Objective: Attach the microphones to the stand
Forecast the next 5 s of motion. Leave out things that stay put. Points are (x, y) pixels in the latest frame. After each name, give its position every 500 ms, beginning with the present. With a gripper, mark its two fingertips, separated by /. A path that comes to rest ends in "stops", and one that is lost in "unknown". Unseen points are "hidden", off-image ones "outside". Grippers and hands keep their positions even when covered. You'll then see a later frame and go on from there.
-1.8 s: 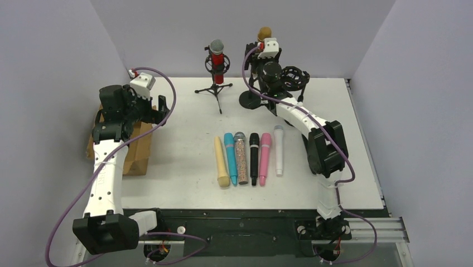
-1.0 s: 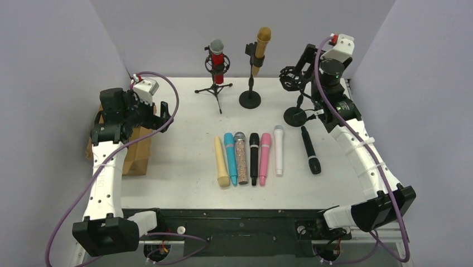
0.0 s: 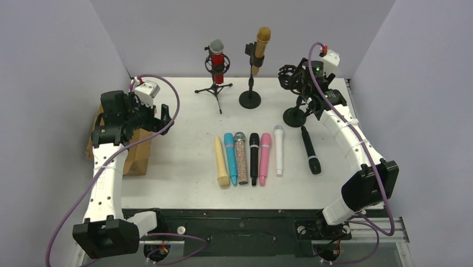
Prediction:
black round-base stand with shock mount: (293, 97) (293, 97) (294, 96) (290, 93) (284, 89) (283, 93) (285, 95) stops
robot's left gripper: (154, 114)/(173, 122) (154, 115)/(173, 123) (153, 117)/(173, 125) (152, 117)/(172, 125) (152, 118)/(172, 126) (152, 118)/(172, 126) (152, 118)/(172, 126) (153, 118)/(173, 126) (156, 121)/(175, 128) (159, 126)/(177, 131) (159, 126)/(177, 131)
robot's right gripper: (296, 77)/(309, 86) (293, 74)/(309, 85) (284, 77)/(298, 86) (292, 82)/(300, 85) (299, 82)/(301, 83) (300, 74)/(304, 76) (294, 68)/(304, 73) (291, 83)/(305, 89) (260, 139)/(272, 139) (258, 154)/(265, 154) (260, 156)/(267, 156)

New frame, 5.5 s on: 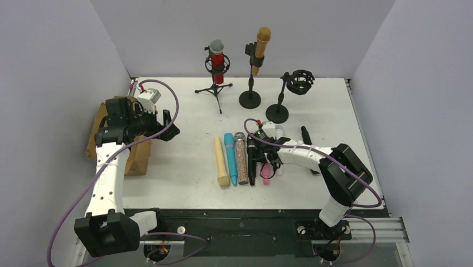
pink microphone: (265, 158) (246, 124) (201, 105) (195, 102) (197, 99) (206, 92) (203, 91) (193, 93) (194, 94) (201, 93) (282, 49)
robot's left gripper: (162, 126)/(179, 131) (172, 113)/(185, 118) (190, 109)/(196, 119) (193, 113)/(197, 127) (194, 113)/(197, 129) (193, 113)/(194, 135) (194, 110)/(198, 128) (197, 120)/(198, 124) (196, 120)/(198, 125) (197, 122)/(199, 126) (180, 112)/(196, 119)
robot's right gripper: (261, 158)/(267, 158) (240, 124)/(246, 124) (193, 108)/(199, 106) (185, 106)/(191, 104) (185, 107)/(191, 105) (202, 93)/(207, 91) (189, 98)/(194, 96) (182, 98)/(187, 96) (184, 97)/(190, 92) (179, 105)/(183, 102) (274, 48)/(280, 48)

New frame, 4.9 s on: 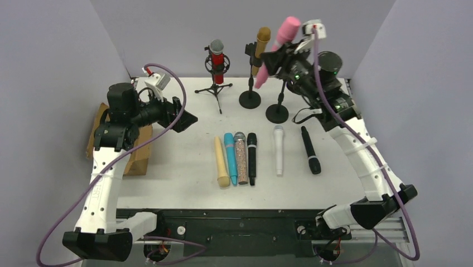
pink microphone: (278, 50) (309, 43) (305, 48) (306, 49) (305, 55) (303, 60) (302, 61) stops
robot's left gripper: (181, 110)/(197, 118) (176, 113)/(193, 121) (178, 114)/(195, 121) (178, 114)/(195, 122) (177, 113)/(194, 121) (176, 113)/(193, 120) (175, 113)/(192, 121) (174, 112)/(191, 120) (173, 114)/(190, 121) stops
robot's right gripper: (259, 55)/(265, 54) (301, 44)/(308, 44) (299, 50)/(306, 51) (302, 47)/(308, 47) (300, 56)/(306, 56) (301, 62)/(307, 62) (301, 61)/(307, 61) (301, 61)/(308, 60) (302, 58)/(308, 58) (302, 59)/(308, 59) (300, 65)/(307, 65)

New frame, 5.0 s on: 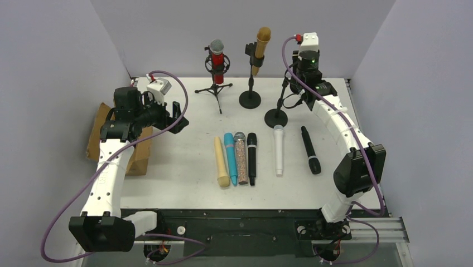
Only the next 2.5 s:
robot's left gripper: (171, 115)/(188, 122) (170, 116)/(187, 123) (165, 118)/(182, 123) (168, 143)/(184, 145) (164, 141)/(182, 143) (163, 137)/(182, 139)
robot's right gripper: (300, 66)/(307, 65) (291, 67)/(311, 67) (302, 94)/(323, 97) (323, 134)/(340, 145) (330, 137)/(346, 149) (325, 136)/(340, 145)

